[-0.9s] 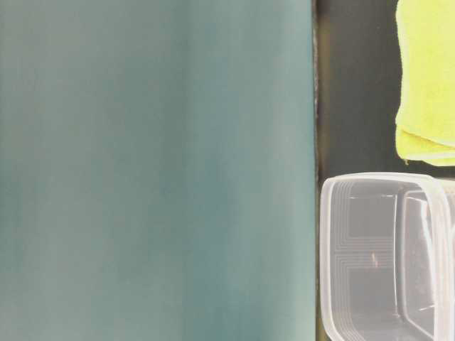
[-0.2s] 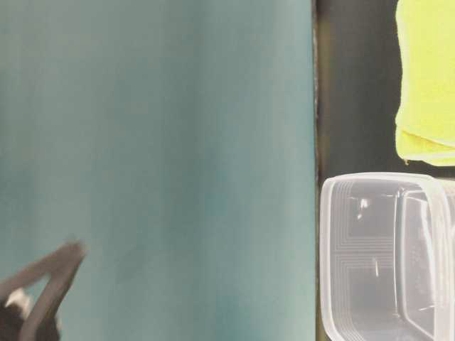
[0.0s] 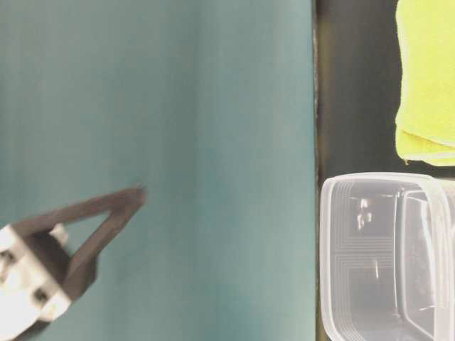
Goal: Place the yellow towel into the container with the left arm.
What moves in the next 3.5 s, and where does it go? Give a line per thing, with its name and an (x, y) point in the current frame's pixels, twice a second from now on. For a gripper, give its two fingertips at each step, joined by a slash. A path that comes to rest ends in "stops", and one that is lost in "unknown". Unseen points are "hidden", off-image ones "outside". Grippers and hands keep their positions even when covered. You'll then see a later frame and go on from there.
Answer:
yellow towel: (434, 75) (434, 75) (434, 75) (433, 74) (432, 73) (214, 123) (227, 250) (308, 274)
black robot gripper: (141, 188)/(146, 196) (278, 64)/(279, 72) (444, 43)/(446, 53) (442, 44)/(444, 53) (440, 44)/(441, 53) (195, 116)/(195, 124) (202, 246)/(203, 255) (283, 280)/(284, 289)

